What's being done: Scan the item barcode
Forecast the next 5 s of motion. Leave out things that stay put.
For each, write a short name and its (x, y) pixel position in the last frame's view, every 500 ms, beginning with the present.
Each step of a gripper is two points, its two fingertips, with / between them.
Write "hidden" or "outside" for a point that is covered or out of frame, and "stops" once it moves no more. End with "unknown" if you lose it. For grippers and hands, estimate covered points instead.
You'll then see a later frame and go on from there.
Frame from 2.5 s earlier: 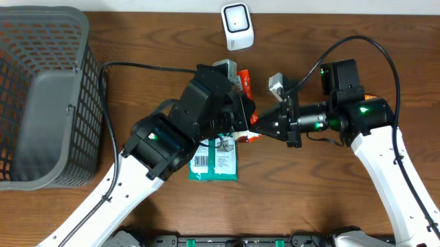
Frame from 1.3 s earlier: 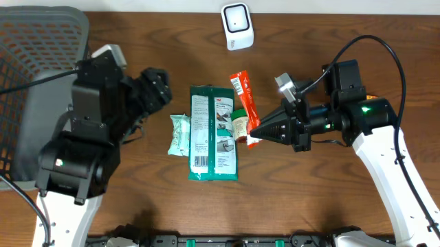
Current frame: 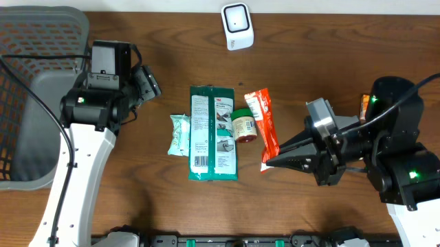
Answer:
red stick sachet: (265, 129) (266, 104) (280, 66) hidden hidden (244, 7) (240, 22) hidden hidden (231, 24) hidden
robot's left gripper: (123, 92)/(150, 79) (112, 86)/(142, 71) (104, 82)/(133, 66) stops
robot's right gripper: (268, 157)/(268, 157) (264, 137)/(264, 137) (277, 85)/(277, 85) (254, 1)/(254, 1) (266, 22)/(266, 22) (262, 27)/(262, 27) (260, 39)/(260, 39) (260, 36)/(260, 36) (260, 32)/(260, 32) (258, 29)/(258, 29) (261, 25)/(261, 25)

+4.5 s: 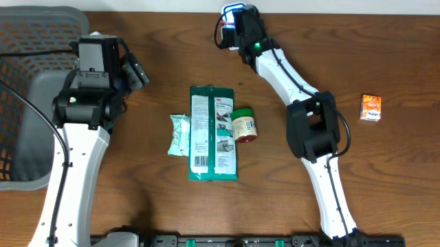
red stick sachet: (231, 24) hidden hidden (397, 100) (396, 113) stops
green-lidded jar: (243, 126) (243, 126) (243, 126) (243, 126) (243, 126) (243, 126) (243, 126) (243, 126) (243, 126) (246, 121) (250, 113)
robot's right gripper: (258, 29)/(258, 29) (261, 25)/(261, 25) (353, 26)/(353, 26) (398, 92)/(402, 93) (368, 95)/(400, 101) (242, 84)/(274, 75) (227, 110)/(255, 103) (233, 120)/(255, 114) (230, 122)/(260, 116) (232, 121)/(256, 118) (236, 120)/(254, 117)

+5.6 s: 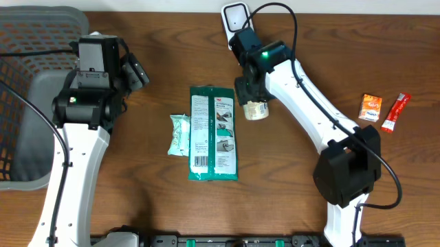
green-lidded jar: (255, 104) (256, 100) (256, 97) (265, 93) (259, 111) (260, 118) (261, 121) stops
robot's right gripper: (245, 96)/(264, 92) (247, 92)/(265, 88) (247, 89)/(266, 86) (258, 96)/(278, 94) (252, 111)/(269, 109) (249, 114)/(273, 111) (252, 104)/(282, 99) (245, 112)/(276, 102) (248, 124)/(277, 113) (251, 123)/(274, 114) (252, 124)/(274, 116)

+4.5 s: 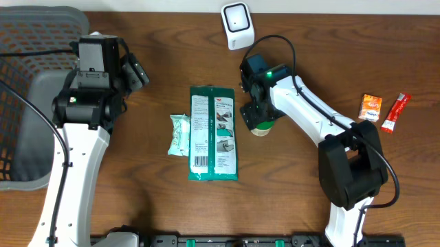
green-lidded jar: (261, 122) (263, 122) (263, 122) hidden (246, 9) (236, 7) (236, 9) (235, 8) (298, 28) (348, 79) (362, 99)
robot's right gripper: (251, 123)/(274, 114) (252, 124)/(274, 116) (255, 126)/(272, 119) (248, 71)/(270, 66) (236, 10)/(257, 12) outside/(243, 4) (228, 6)/(241, 9) (226, 4)/(239, 7) (283, 21)/(304, 24) (348, 85)/(367, 92) (351, 98)/(369, 105)

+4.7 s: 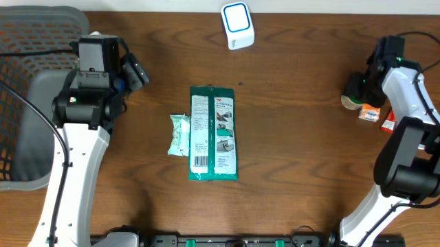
green-lidded jar: (355, 95) (367, 101) hidden hidden (368, 101) stops
small orange box: (371, 108) (382, 113) stops
robot's right gripper: (347, 93)/(365, 100) (353, 96)/(380, 108) (344, 65)/(378, 76) (250, 78)/(281, 79) (222, 115)/(249, 118) (220, 121)/(245, 123) (224, 120)/(245, 123) (223, 127)/(237, 131) (216, 127)/(227, 129) (216, 133)/(228, 134) (214, 114)/(236, 112)

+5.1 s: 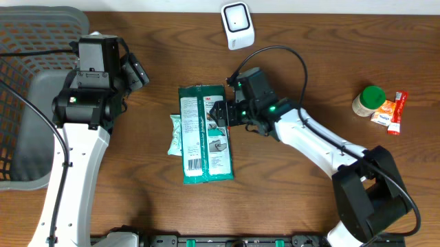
large green and white package: (206, 134) (215, 131) (225, 128) (229, 128) (233, 128) (237, 128) (242, 127) (252, 124) (275, 116) (287, 113) (288, 113)
robot's right gripper: (211, 113)/(234, 110) (209, 125)/(231, 119) (239, 121)/(266, 118) (255, 124)/(281, 127) (254, 125)/(266, 126) (289, 122)/(289, 122) (279, 96)/(284, 96) (256, 130)/(260, 130) (292, 119)/(294, 119) (267, 95)/(278, 93) (254, 122)/(264, 121)

